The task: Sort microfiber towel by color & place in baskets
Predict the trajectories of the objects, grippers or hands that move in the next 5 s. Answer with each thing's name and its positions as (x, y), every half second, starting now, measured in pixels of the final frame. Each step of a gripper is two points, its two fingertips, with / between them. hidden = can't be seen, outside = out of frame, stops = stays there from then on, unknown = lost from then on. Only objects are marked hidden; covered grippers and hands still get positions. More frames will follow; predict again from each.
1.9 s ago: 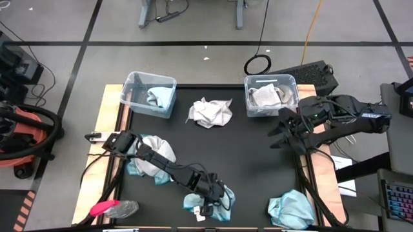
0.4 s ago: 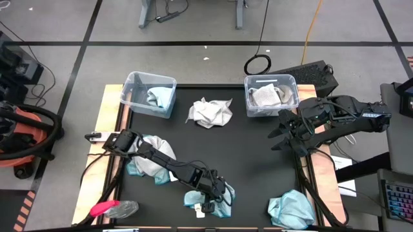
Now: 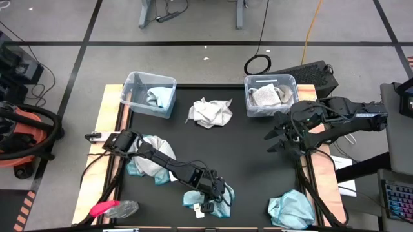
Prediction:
light blue towel: (210, 200) (208, 202) (205, 204) (203, 208) (202, 209) (211, 207) (221, 201) (225, 185) (225, 178) (224, 181) (221, 186)
robot's left gripper: (218, 198)/(218, 199) (215, 200)/(215, 201) (213, 202)/(213, 203) (211, 205)/(211, 206) (210, 207)/(210, 208) (219, 206)/(218, 206) (229, 197)/(229, 198) (232, 181)/(232, 181) (231, 174)/(231, 175) (229, 179)/(229, 179) (227, 184)/(227, 184)
robot's right gripper: (268, 152)/(265, 141) (271, 159)/(268, 147) (272, 171)/(269, 159) (265, 176)/(265, 164) (257, 164)/(259, 152) (251, 152)/(255, 140) (250, 150)/(255, 139) (254, 170)/(254, 158) (260, 181)/(258, 169) stops

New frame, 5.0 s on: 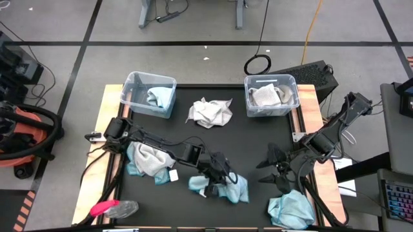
light blue towel: (221, 186) (219, 191) (216, 195) (209, 189) (200, 169) (194, 146) (187, 123) (174, 101) (163, 86) (157, 82) (151, 80)
robot's left gripper: (227, 184)/(227, 184) (227, 192)/(227, 192) (227, 192)/(227, 192) (218, 188)/(218, 188) (211, 173)/(211, 173) (207, 145)/(207, 146) (194, 112)/(194, 113) (177, 87)/(177, 88) (169, 76)/(169, 76) (159, 68)/(159, 69) (153, 67)/(154, 67)
robot's right gripper: (260, 181)/(258, 169) (260, 181)/(258, 169) (259, 180)/(258, 168) (258, 178)/(257, 166) (256, 174)/(255, 163) (253, 166)/(255, 155) (249, 157)/(252, 146) (247, 152)/(251, 141) stops

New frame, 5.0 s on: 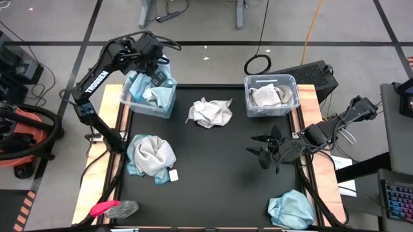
light blue towel: (151, 80) (150, 82) (148, 87) (148, 92) (148, 95) (149, 99) (150, 99) (150, 97) (152, 97) stops
robot's left gripper: (153, 67)/(154, 67) (152, 71)/(152, 71) (150, 77)/(150, 77) (149, 82)/(150, 82) (152, 86)/(152, 87) (152, 86)/(156, 89) (148, 83)/(153, 87) (149, 89)/(154, 93) (152, 97)/(156, 101) (153, 99)/(158, 102) (151, 94)/(156, 98)

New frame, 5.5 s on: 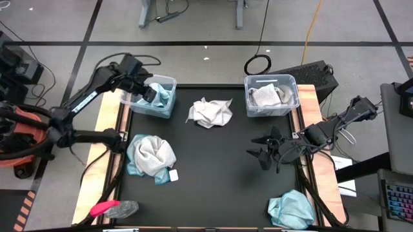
robot's left gripper: (149, 91)/(154, 95) (152, 102)/(155, 106) (163, 114)/(164, 119) (172, 139)/(172, 145) (165, 155)/(166, 162) (159, 152)/(158, 160) (153, 151)/(153, 164) (151, 153)/(152, 165) (156, 160)/(156, 162) (154, 165)/(154, 165) (156, 165)/(156, 165)
robot's right gripper: (247, 151)/(251, 141) (248, 152)/(251, 142) (249, 157)/(251, 147) stops

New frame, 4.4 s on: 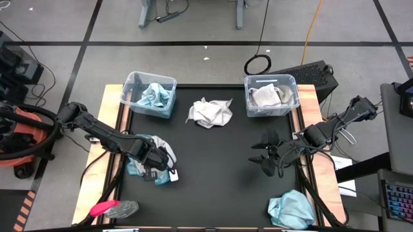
white waffle towel: (158, 155) (157, 155) (163, 159) (184, 162) (206, 160) (224, 155) (231, 159) (229, 159) (229, 159) (230, 161) (232, 162)
robot's left gripper: (154, 164)/(154, 164) (155, 165)/(155, 165) (161, 163)/(161, 163) (180, 158)/(180, 158) (207, 149)/(207, 149) (228, 146)/(229, 146) (232, 145)/(232, 145) (232, 146)/(232, 147) (231, 147)/(231, 147) (230, 147)/(230, 147) (228, 141)/(231, 143)
robot's right gripper: (249, 159)/(252, 148) (250, 160)/(252, 148) (249, 155)/(252, 143) (246, 154)/(248, 143) (243, 162)/(244, 149) (238, 159)/(238, 146) (229, 163)/(228, 150) (226, 162)/(225, 155) (227, 161)/(227, 161) (228, 161)/(228, 161) (230, 164)/(230, 164)

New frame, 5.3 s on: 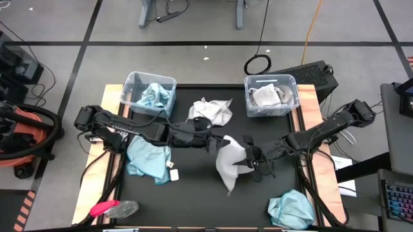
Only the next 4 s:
white waffle towel: (233, 162) (238, 161) (243, 159) (248, 158) (247, 150) (246, 142) (246, 127) (247, 116) (245, 113)
robot's left gripper: (227, 138)/(230, 141) (209, 125)/(213, 129) (197, 129)/(203, 133) (191, 133)/(196, 139) (183, 136)/(188, 143) (180, 143)/(183, 150) (182, 143)/(185, 150) (185, 143)/(187, 151) (186, 140)/(187, 149)
robot's right gripper: (233, 164)/(233, 164) (241, 158)/(241, 158) (247, 156)/(247, 156) (251, 163)/(251, 163) (250, 158)/(250, 158) (247, 145)/(247, 145) (246, 127)/(246, 127) (247, 115)/(247, 115) (245, 108)/(245, 108)

